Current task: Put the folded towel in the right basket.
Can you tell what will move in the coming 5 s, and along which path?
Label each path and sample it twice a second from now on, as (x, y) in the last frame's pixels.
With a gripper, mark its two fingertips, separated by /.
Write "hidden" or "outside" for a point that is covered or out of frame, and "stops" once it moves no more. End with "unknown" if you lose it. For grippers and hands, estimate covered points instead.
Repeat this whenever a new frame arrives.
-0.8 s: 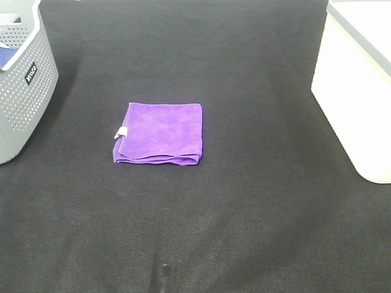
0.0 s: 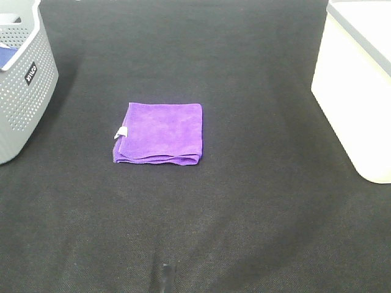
folded purple towel: (159, 134) (159, 134) (159, 134) (159, 134) (159, 134) (159, 134) (159, 134) (159, 134) (159, 134) (163, 131) (223, 86)
black robot gripper: outside outside outside outside outside outside outside (206, 86)/(253, 107) (187, 97)/(228, 119) (169, 108)/(204, 131) outside

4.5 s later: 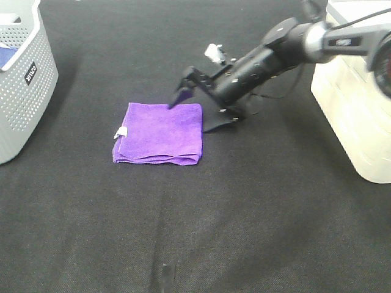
folded purple towel: (159, 134) (219, 88) (278, 43) (341, 1) (389, 49) hidden hidden hidden hidden hidden hidden

